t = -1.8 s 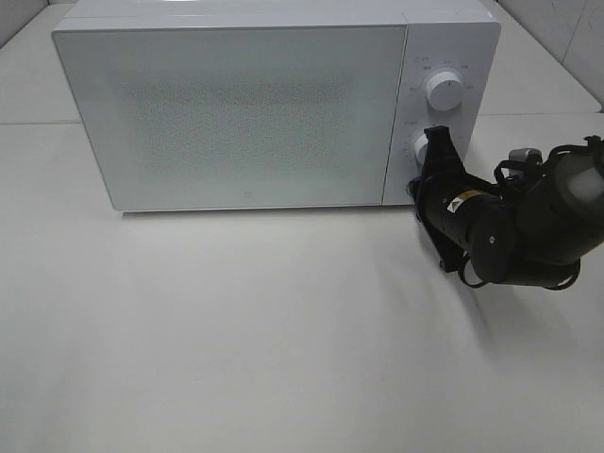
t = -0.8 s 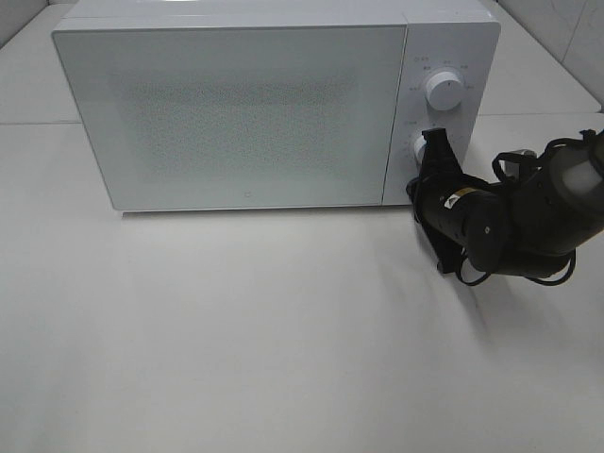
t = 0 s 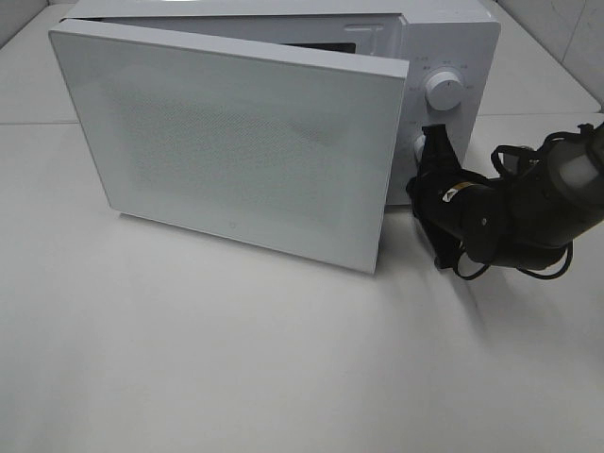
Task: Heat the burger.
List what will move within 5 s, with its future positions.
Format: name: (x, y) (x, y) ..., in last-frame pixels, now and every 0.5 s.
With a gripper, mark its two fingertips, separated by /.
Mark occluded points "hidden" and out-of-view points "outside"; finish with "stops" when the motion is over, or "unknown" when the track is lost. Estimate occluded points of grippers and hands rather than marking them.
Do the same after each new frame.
white microwave door: (232, 145) (179, 191) (155, 204) stops
right gripper: (413, 183)/(413, 190) (413, 183)/(413, 190) (414, 183)/(414, 190) (422, 190)/(422, 197) (439, 197)/(439, 204) (461, 188)/(464, 216) (470, 183)/(473, 246) (476, 215)/(470, 292) (482, 246)/(466, 338) (488, 253)/(467, 356) (487, 218)/(469, 323)

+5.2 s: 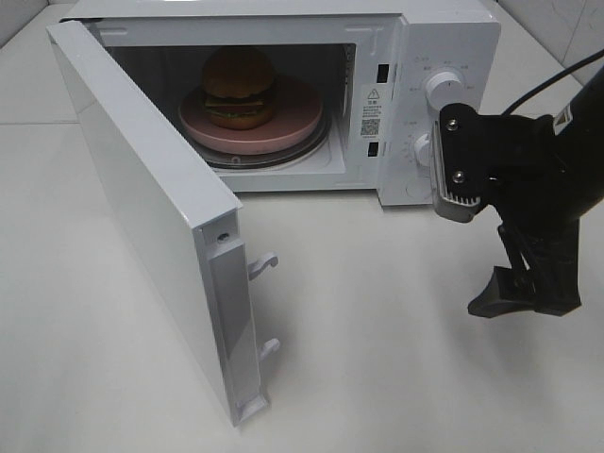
right gripper: (486, 203)/(470, 310) (421, 159)/(411, 259) (353, 144)/(347, 236) (323, 130)/(319, 216) (305, 124)/(302, 207) (288, 118)/(286, 199) (276, 116)/(274, 196) (271, 114)/(269, 193) (272, 110)/(270, 187) (271, 106)/(269, 182) (264, 106)/(262, 182)

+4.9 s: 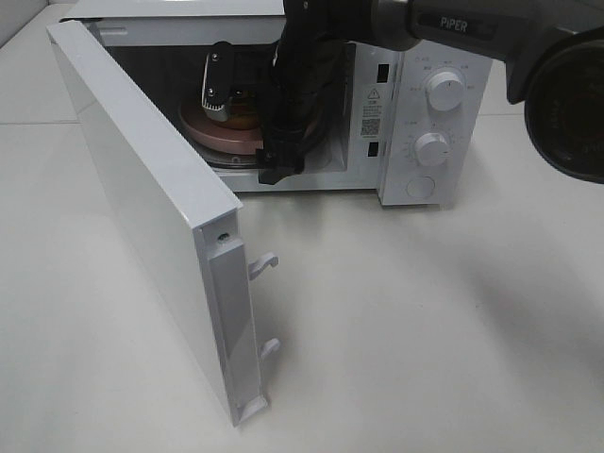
pink plate: (251, 115) (251, 115) (251, 115) (251, 115) (251, 116) (255, 122) (262, 130) (267, 137) (270, 146) (276, 158) (284, 169)
burger: (239, 88) (239, 88) (239, 88) (239, 88) (239, 89) (243, 94) (249, 100) (253, 108) (253, 118) (256, 128) (262, 136)
right gripper: (264, 105)/(262, 180) (261, 113)/(260, 191) (262, 117)/(260, 195) (262, 130)/(261, 208) (263, 134)/(261, 200) (265, 152)/(264, 168) (273, 160)/(272, 173) (280, 167)/(280, 180) (289, 176)/(288, 190) (299, 185)/(298, 201) (313, 193)/(311, 210)

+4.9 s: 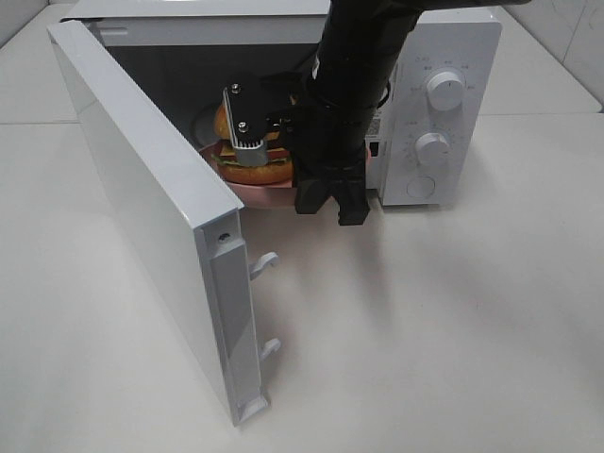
pink plate: (281, 168) (298, 171) (331, 164) (364, 158) (415, 133) (470, 140) (549, 163) (596, 185) hidden hidden hidden
burger: (258, 137) (281, 130) (314, 120) (347, 110) (397, 77) (452, 82) (530, 102) (592, 146) hidden hidden hidden
right gripper: (308, 193)/(306, 210) (337, 195)/(335, 212) (382, 195)/(381, 212) (428, 194)/(427, 212) (495, 175)/(493, 195) (566, 188)/(564, 209) outside outside outside outside outside

